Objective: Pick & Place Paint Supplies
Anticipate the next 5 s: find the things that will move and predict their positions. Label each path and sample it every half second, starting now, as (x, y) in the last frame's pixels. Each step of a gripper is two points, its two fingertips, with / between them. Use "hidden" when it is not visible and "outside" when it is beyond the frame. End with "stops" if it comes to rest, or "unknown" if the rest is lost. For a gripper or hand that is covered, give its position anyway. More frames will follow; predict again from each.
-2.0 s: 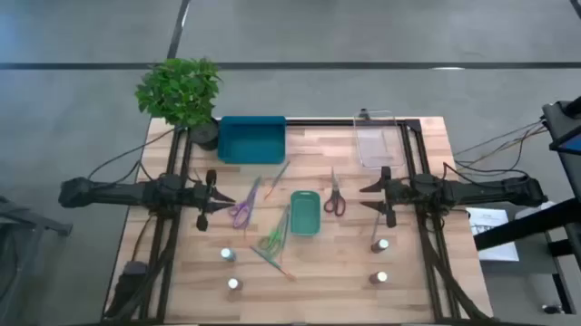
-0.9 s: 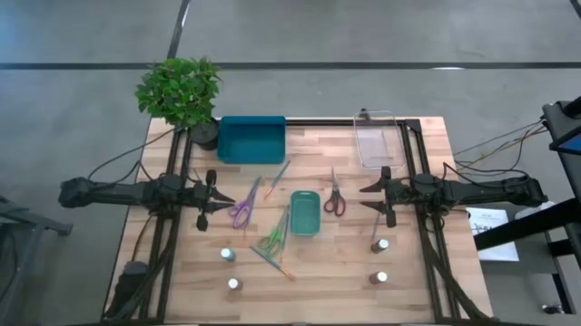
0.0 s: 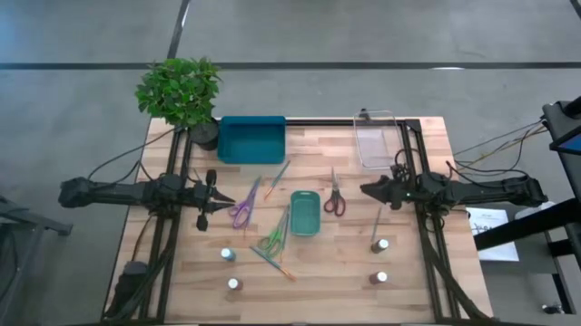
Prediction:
robot's left gripper: (235, 203)/(235, 206) (235, 203)/(235, 206) (231, 189)/(230, 191) (199, 156)/(197, 160) (195, 167)/(195, 178) (173, 194)/(172, 204) (177, 235)/(171, 242) (196, 275)/(190, 285) (223, 258)/(217, 272) (227, 250)/(221, 263) (223, 249)/(218, 262)
robot's right gripper: (361, 190)/(359, 187) (377, 168)/(372, 166) (395, 157)/(387, 153) (415, 142)/(406, 130) (391, 167)/(389, 159) (393, 185)/(391, 177) (397, 186)/(395, 177) (399, 188)/(396, 180) (401, 187)/(399, 179) (405, 187)/(401, 179) (409, 187)/(405, 179)

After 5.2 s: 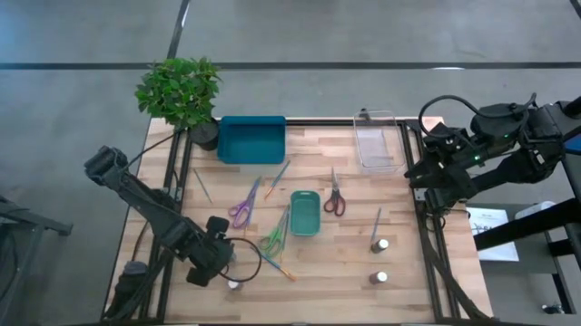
blue paint bottle with white cap: (229, 255) hidden hidden hidden hidden hidden hidden (234, 249) (253, 228) (273, 211) (292, 202)
robot's left gripper: (224, 248)/(219, 261) (228, 248)/(224, 261) (228, 247)/(224, 260) (228, 246)/(224, 259) (228, 247)/(225, 260) (228, 247)/(225, 259) (228, 250)/(226, 258) (230, 241)/(229, 249) (249, 214)/(249, 222) (271, 201)/(269, 210) (290, 195)/(289, 203)

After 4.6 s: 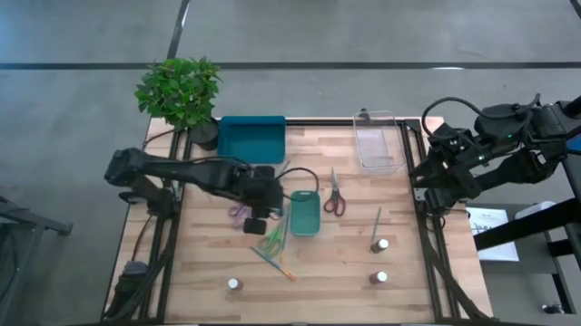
blue paint bottle with white cap: (277, 210) (296, 200) hidden hidden hidden hidden hidden hidden hidden hidden hidden
robot's left gripper: (275, 201)/(274, 210) (293, 194)/(292, 202) (300, 194)/(299, 202) (300, 192)/(299, 199) (300, 193)/(300, 201) (301, 193)/(300, 200) (297, 196)/(297, 203) stops

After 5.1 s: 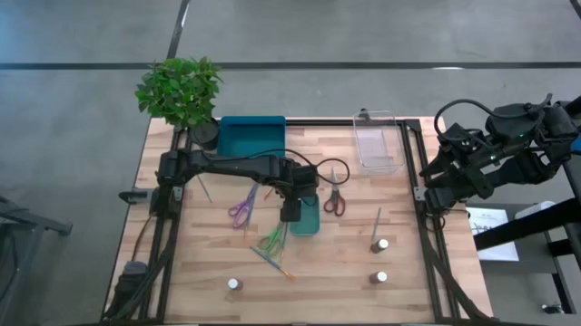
robot's left gripper: (298, 194)/(297, 204) (298, 192)/(298, 202) (300, 191)/(300, 201) (296, 188)/(296, 199) (259, 221)/(252, 233) (233, 266)/(218, 290) (232, 268)/(221, 291) (234, 272)/(226, 291) (239, 274)/(230, 293) stops

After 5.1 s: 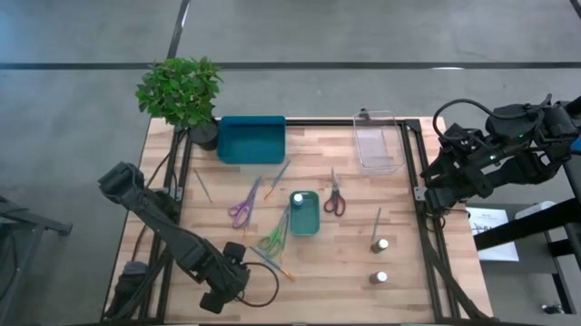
robot's left gripper: (239, 274)/(231, 293) (238, 276)/(230, 294) (237, 281)/(233, 291) (236, 281)/(233, 289) (241, 264)/(238, 272) (262, 234)/(259, 242) (281, 213)/(279, 221) (297, 209)/(294, 216) (298, 213)/(295, 220) stops

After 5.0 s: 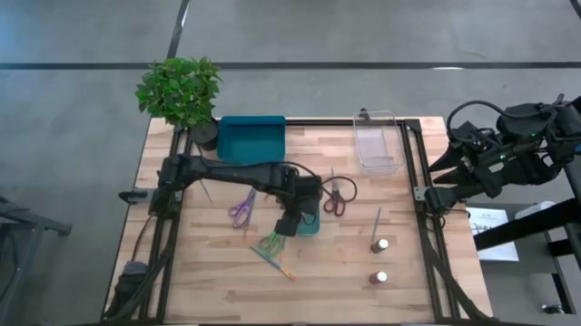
robot's left gripper: (302, 212)/(299, 219) (302, 213)/(299, 219) (300, 213)/(298, 220) (298, 214)/(296, 221) (298, 213)/(296, 221) (303, 208)/(301, 216) (294, 196)/(292, 205) (271, 226)/(271, 226) (278, 231)/(278, 231) (284, 232)/(284, 232) (286, 232)/(286, 232)

